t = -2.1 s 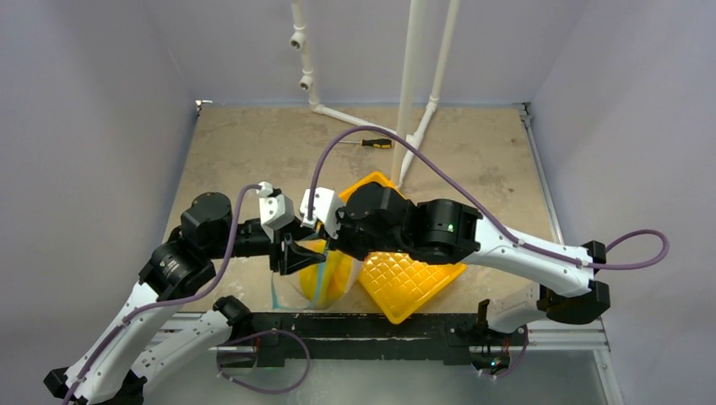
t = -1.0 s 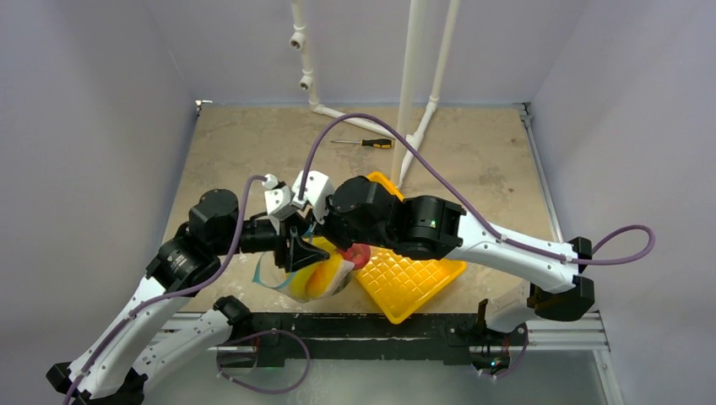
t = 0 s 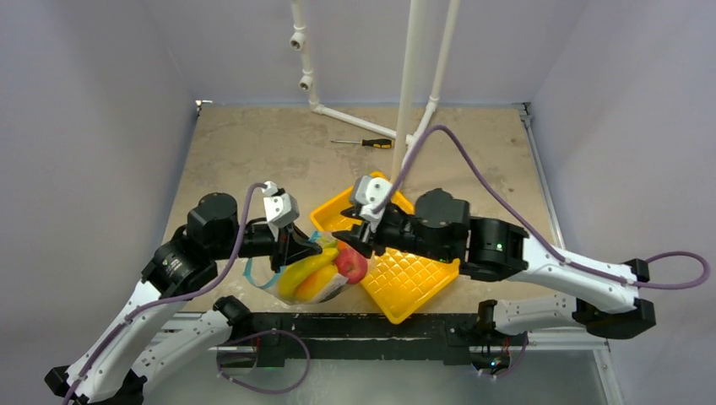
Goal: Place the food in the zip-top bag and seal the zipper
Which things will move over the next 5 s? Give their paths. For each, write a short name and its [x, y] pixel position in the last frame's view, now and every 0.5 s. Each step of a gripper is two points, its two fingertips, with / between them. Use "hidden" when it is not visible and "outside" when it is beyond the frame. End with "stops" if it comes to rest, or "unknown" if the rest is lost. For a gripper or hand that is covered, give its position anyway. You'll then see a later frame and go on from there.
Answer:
clear zip-top bag of fruit: [311, 271] [312, 273] [311, 272] [310, 271] [311, 273] [312, 276] [310, 278] [309, 281] stops
robot's left gripper: [322, 248]/[322, 249] [321, 249]/[321, 250] [321, 247]/[321, 249] [320, 248]/[320, 249] [320, 249]/[321, 251] [316, 251]/[317, 258] [314, 254]/[315, 256] [312, 255]/[312, 257] stops
robot's right gripper: [332, 231]/[339, 212] [334, 247]/[341, 219] [324, 249]/[329, 220] [319, 252]/[321, 237] [314, 248]/[314, 248] [318, 242]/[318, 242] [321, 241]/[321, 241] [318, 252]/[319, 239] [310, 260]/[310, 248] stops

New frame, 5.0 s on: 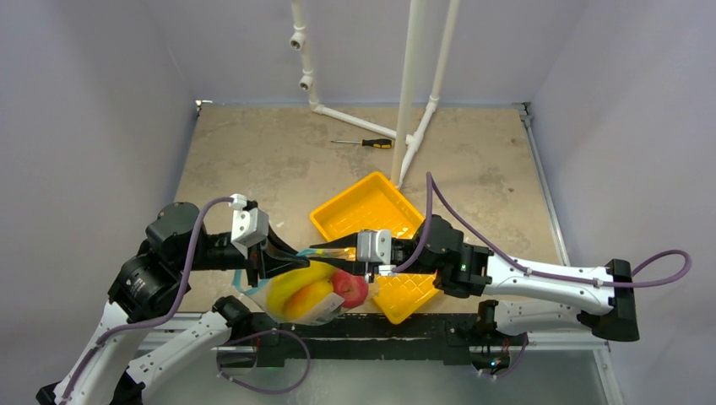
clear zip-top bag of fruit: [308, 286] [307, 283] [310, 283] [314, 291] stops
robot's left gripper: [311, 260]/[311, 262] [310, 261]/[310, 263] [309, 255]/[310, 271] [310, 245]/[311, 261] [312, 252]/[312, 269] [315, 263]/[315, 277] [317, 265]/[317, 277] [317, 267]/[317, 277] [316, 271]/[316, 273] [317, 269]/[318, 271] [320, 261]/[321, 263]
robot's right gripper: [309, 255]/[310, 247] [305, 254]/[305, 254] [305, 254]/[305, 254] [307, 269]/[307, 269] [308, 275]/[308, 275] [309, 277]/[309, 277] [310, 280]/[310, 280] [307, 280]/[307, 280] [307, 280]/[307, 280] [310, 273]/[310, 273] [320, 262]/[320, 262]

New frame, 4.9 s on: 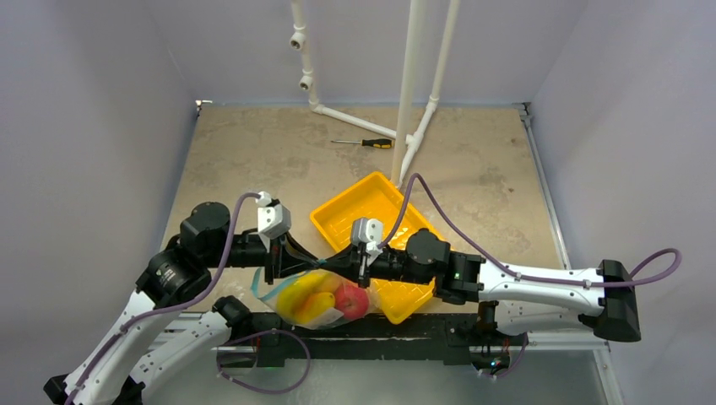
robot's right gripper: [320, 263]/[320, 263] [324, 269]/[325, 260] [318, 283]/[319, 262] [308, 286]/[308, 271] [304, 281]/[304, 279] [310, 271]/[310, 271] [328, 242]/[328, 242] [324, 267]/[328, 245] [313, 284]/[314, 259] [301, 289]/[302, 267] [299, 277]/[299, 277]

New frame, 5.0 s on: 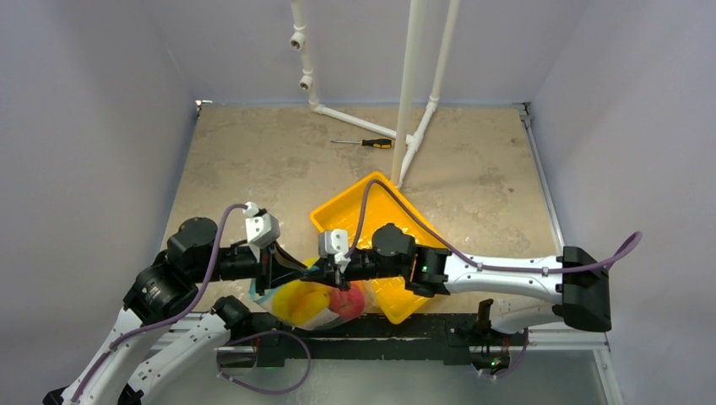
clear zip-top bag of fruit: [314, 298] [317, 296] [319, 295] [319, 295] [319, 295] [319, 292] [320, 288] [320, 284] [320, 288] stops
robot's right gripper: [300, 276]/[300, 276] [338, 227]/[338, 227] [325, 258]/[327, 239] [313, 276]/[311, 255] [305, 281]/[303, 266] [298, 275]/[298, 275] [308, 261]/[308, 261] [315, 244]/[315, 244] [317, 249]/[319, 232] [303, 257]/[303, 238] [302, 262]/[301, 253]

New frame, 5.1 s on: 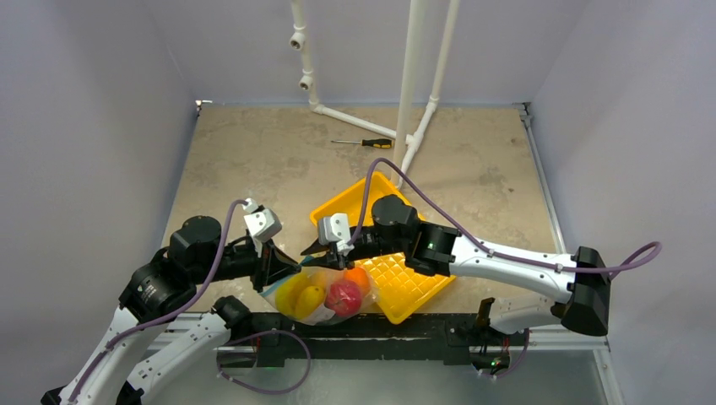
clear zip-top bag of fruit: [320, 291] [318, 286] [314, 281] [285, 283] [285, 286] [296, 288] [307, 295] [313, 302] [303, 291] [308, 288] [318, 262]
robot's left gripper: [300, 265]/[301, 267] [300, 264]/[301, 266] [300, 251]/[301, 252] [287, 262]/[288, 264] [285, 266]/[286, 268] [293, 264]/[293, 266] [303, 265]/[303, 267] [306, 271]/[307, 273] [308, 271]/[308, 273] [308, 264]/[309, 265] [311, 245]/[311, 247]
robot's right gripper: [302, 262]/[301, 254] [300, 258]/[300, 258] [308, 235]/[308, 235] [342, 188]/[342, 188] [339, 195]/[343, 191] [332, 208]/[346, 187] [321, 249]/[326, 212] [315, 272]/[312, 239] [310, 270]/[308, 257] [311, 259]/[311, 259] [320, 225]/[320, 225]

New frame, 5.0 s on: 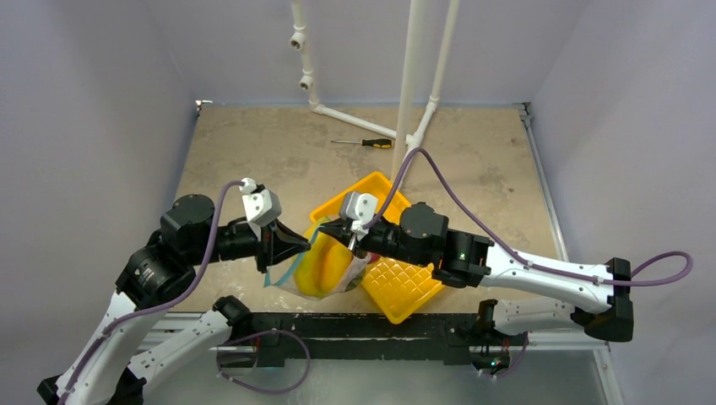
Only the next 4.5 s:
clear zip-top bag of fruit: [319, 261] [330, 246] [339, 230] [343, 216] [350, 200] [341, 216] [333, 232] [327, 241] [320, 249] [320, 246]
robot's left gripper: [311, 245]/[311, 247] [310, 241]/[311, 243] [302, 250]/[302, 252] [293, 244]/[294, 246] [282, 240]/[290, 249] [276, 228]/[289, 242] [281, 216]/[297, 234] [300, 213]/[313, 236] [310, 224]/[322, 248] [310, 227]/[323, 250]
robot's right gripper: [321, 223]/[321, 223] [332, 199]/[332, 199] [356, 178]/[356, 178] [359, 172]/[359, 172] [363, 171]/[363, 171] [352, 187]/[352, 187] [341, 201]/[341, 201] [334, 211]/[334, 211] [329, 218]/[329, 218] [326, 220]/[326, 220]

